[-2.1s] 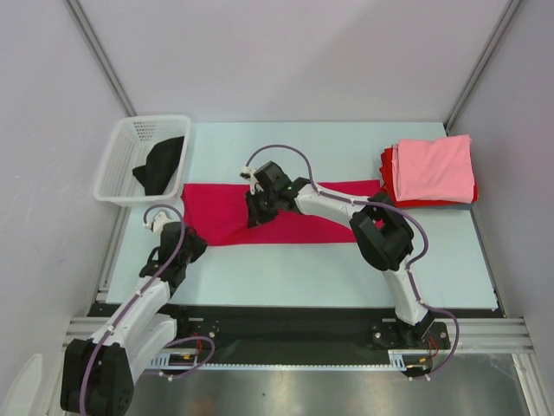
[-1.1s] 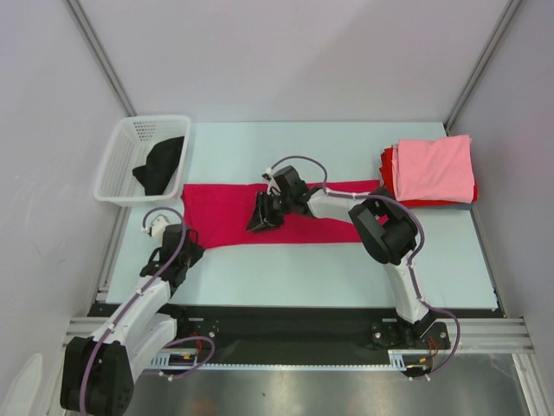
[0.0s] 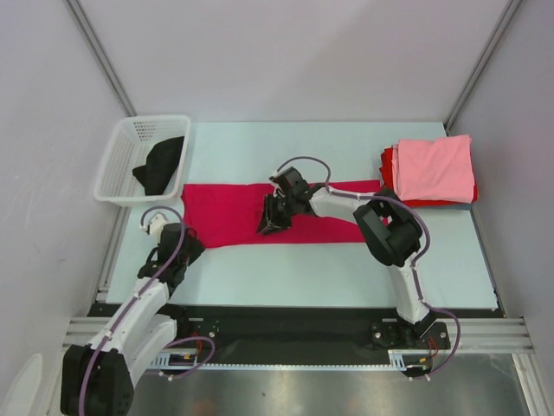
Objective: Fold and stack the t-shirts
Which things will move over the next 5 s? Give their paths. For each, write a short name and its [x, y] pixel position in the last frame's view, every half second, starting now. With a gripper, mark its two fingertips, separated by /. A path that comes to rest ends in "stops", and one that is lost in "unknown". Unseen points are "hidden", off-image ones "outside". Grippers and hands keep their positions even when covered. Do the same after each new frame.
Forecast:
crimson t-shirt: [281, 213] [281, 213] [281, 213] [281, 213] [281, 213] [282, 211] [283, 205] [284, 201] [284, 200] [280, 211] [278, 212]
white plastic basket: [144, 159] [144, 159] [144, 159] [144, 159] [144, 159] [144, 159] [144, 159] [146, 157] [159, 148] [178, 141] [175, 145]
black t-shirt: [159, 166] [159, 166] [159, 166] [159, 166] [159, 166] [159, 166] [159, 166] [161, 164] [172, 157] [191, 153] [190, 155]
robot's left gripper: [191, 249]/[199, 242] [181, 228]/[201, 208] [201, 189]/[216, 170] [206, 191]/[215, 176] [207, 191]/[210, 186] [210, 186]/[210, 186] [217, 171]/[217, 171] [223, 162]/[223, 162] [245, 144]/[245, 144] [259, 149]/[259, 149] [249, 137]/[249, 137]
robot's right gripper: [259, 232]/[264, 233] [293, 221]/[298, 222] [311, 218]/[315, 218] [325, 217]/[329, 218] [336, 224]/[341, 224] [366, 236]/[379, 242] [376, 241]/[385, 248] [378, 239]/[378, 239] [324, 268]/[324, 268] [272, 285]/[272, 285] [252, 282]/[268, 280]

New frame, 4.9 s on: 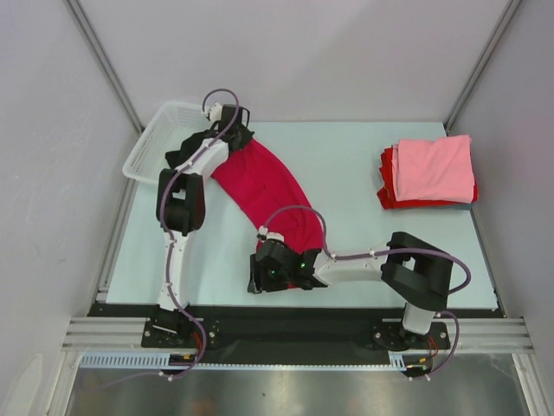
crimson t-shirt: [278, 212] [279, 212] [279, 212] [279, 212] [279, 212] [286, 208] [296, 206] stops
robot's left gripper: [249, 138]/[249, 138] [250, 143]/[267, 127] [242, 130]/[263, 117] [231, 187]/[255, 178] [211, 216]/[236, 208] [231, 257]/[255, 252] [249, 259]/[269, 256] [262, 268]/[265, 268] [257, 277]/[274, 274] [251, 278]/[267, 272] [257, 282]/[264, 279]
robot's right gripper: [250, 288]/[264, 286] [283, 216]/[299, 218] [293, 158]/[302, 161] [280, 147]/[286, 152] [273, 157]/[274, 158] [301, 152]/[301, 152] [323, 149]/[327, 153] [329, 166]/[338, 173] [338, 225]/[348, 229] [334, 275]/[343, 277] [336, 282]/[340, 284]

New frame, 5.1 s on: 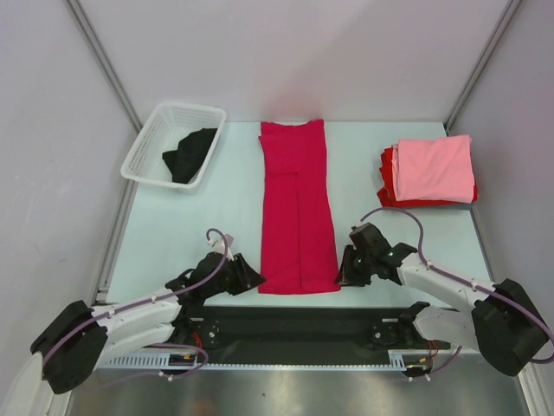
crimson t-shirt: [298, 209] [298, 209] [298, 209] [297, 195] [296, 182] [296, 177] [296, 175] [296, 174] [296, 174] [296, 174] [296, 179]
robot's left gripper: [257, 282]/[264, 280] [258, 288]/[261, 287] [259, 289]/[259, 289] [262, 263]/[262, 263] [264, 209]/[264, 209] [263, 190]/[263, 190] [263, 182]/[263, 182] [255, 189]/[266, 179] [257, 227]/[267, 221] [260, 226]/[267, 221] [265, 222]/[265, 222]
robot's right gripper: [336, 282]/[340, 284] [337, 286]/[337, 286] [337, 285]/[337, 285] [341, 248]/[341, 248] [333, 200]/[333, 200] [333, 182]/[333, 182] [330, 176]/[330, 176] [329, 180]/[343, 188] [334, 215]/[342, 220] [332, 221]/[334, 222] [332, 222]/[332, 222]

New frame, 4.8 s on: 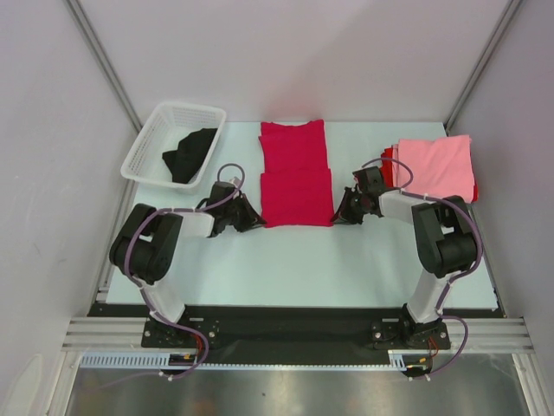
crimson t-shirt: [296, 174] [295, 190] [296, 196] [296, 184] [297, 180] [298, 179] [298, 179] [297, 178] [298, 179] [330, 145] [410, 151]
robot's left gripper: [265, 223]/[265, 223] [259, 235]/[259, 235] [253, 234]/[253, 234] [254, 189]/[254, 189] [260, 155]/[260, 155] [254, 154]/[266, 140] [254, 158]/[267, 148] [270, 157]/[275, 153] [272, 157]/[272, 157] [296, 124]/[296, 124] [383, 128]/[383, 128]
robot's right gripper: [332, 222]/[332, 222] [331, 236]/[331, 236] [334, 230]/[334, 230] [337, 180]/[337, 180] [338, 153]/[338, 153] [330, 145]/[346, 156] [325, 153]/[336, 160] [325, 156]/[327, 157] [326, 156]/[326, 156] [362, 118]/[362, 118] [467, 121]/[467, 121]

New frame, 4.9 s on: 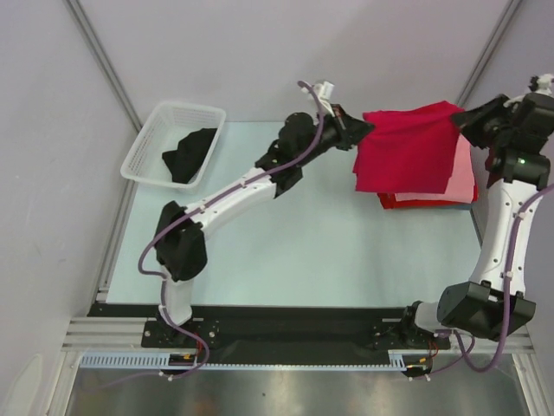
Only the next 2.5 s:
crimson t-shirt: [407, 149] [429, 164] [435, 170] stops
robot's left gripper: [373, 124]/[373, 124] [404, 142]/[404, 142] [359, 129]/[381, 126] [303, 112]/[326, 110] [259, 154]/[285, 153] [235, 209]/[260, 210]
robot's right gripper: [456, 117]/[456, 117] [481, 132]/[481, 132] [459, 104]/[471, 126] [451, 95]/[472, 114] [393, 136]/[410, 149] [322, 194]/[347, 191]

